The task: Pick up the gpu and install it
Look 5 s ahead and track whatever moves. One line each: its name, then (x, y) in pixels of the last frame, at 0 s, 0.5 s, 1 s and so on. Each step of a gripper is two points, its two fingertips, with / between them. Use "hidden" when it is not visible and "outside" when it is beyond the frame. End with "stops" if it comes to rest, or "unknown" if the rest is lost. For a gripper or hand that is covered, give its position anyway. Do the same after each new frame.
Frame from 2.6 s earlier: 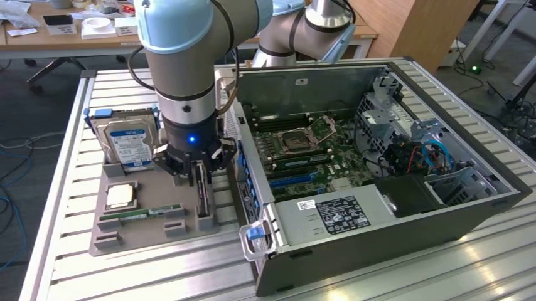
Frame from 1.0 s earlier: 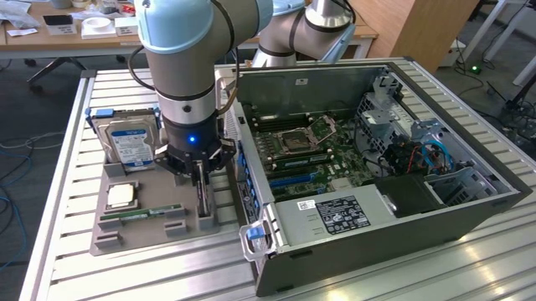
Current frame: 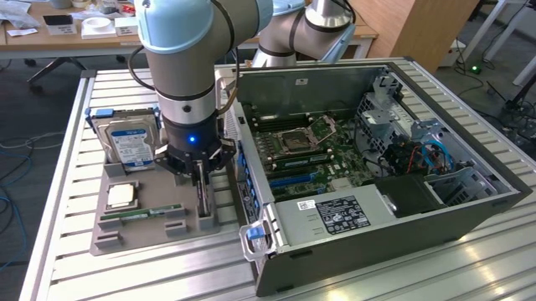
graphics card: (202, 186) (202, 185) (202, 184) (202, 183) (202, 183) (202, 181) (201, 179) (201, 177) (201, 174) (199, 169) (199, 161)
gripper: (206, 182)/(197, 183) (206, 181)/(197, 182) (206, 180)/(197, 181) (206, 180)/(197, 181) (206, 179)/(197, 180) (206, 179)/(197, 180) (206, 178)/(197, 179) (206, 175)/(196, 176) (205, 170)/(196, 172) (205, 165)/(195, 166) (204, 158)/(194, 160)

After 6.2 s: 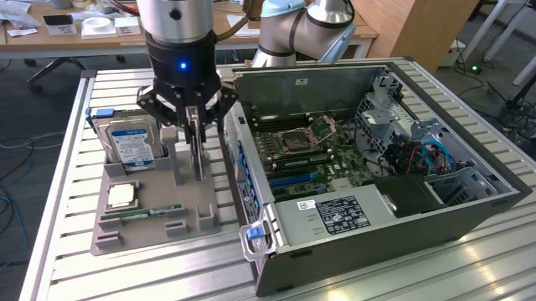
graphics card: (196, 141) (195, 135) (195, 128) (194, 122) (194, 115) (193, 110) (192, 105) (192, 101) stops
gripper: (202, 141)/(191, 142) (202, 133)/(190, 134) (201, 125)/(189, 126) (200, 119)/(188, 120) (200, 115)/(188, 116) (199, 110)/(187, 111) (199, 105)/(186, 106) stops

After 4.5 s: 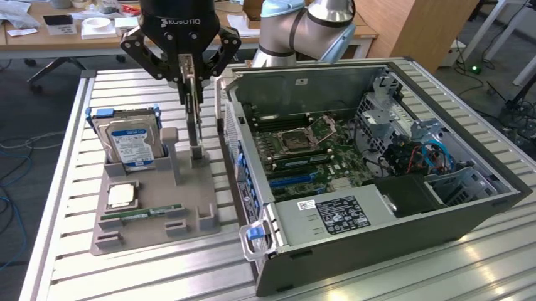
graphics card: (192, 100) (194, 100) (198, 100) (204, 100) (213, 99) (221, 98) (231, 97) (243, 96) (256, 95) (266, 94) (276, 93)
gripper: (198, 102)/(186, 103) (200, 102)/(188, 103) (204, 101)/(192, 102) (209, 101)/(197, 102) (217, 100)/(205, 101) (225, 99)/(213, 100) (234, 98)/(222, 99) (245, 97)/(233, 98) (255, 96)/(244, 97) (266, 95)/(255, 96) (275, 94)/(264, 95)

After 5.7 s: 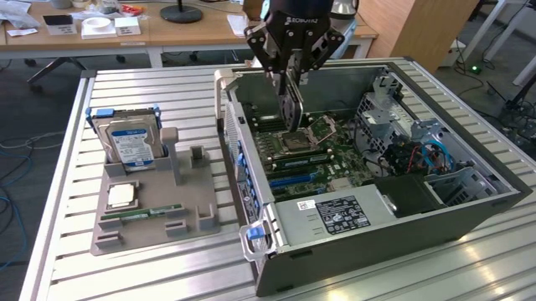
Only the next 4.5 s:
graphics card: (291, 92) (300, 91) (307, 91) (316, 89) (318, 89) (320, 89) (322, 89) (326, 89) (331, 89) (336, 88)
gripper: (289, 92)/(278, 93) (297, 92)/(287, 92) (306, 91)/(296, 91) (314, 90)/(304, 90) (317, 89)/(307, 90) (317, 89)/(307, 90) (319, 89)/(309, 90) (324, 89)/(314, 89) (329, 88)/(319, 89) (334, 87)/(324, 88)

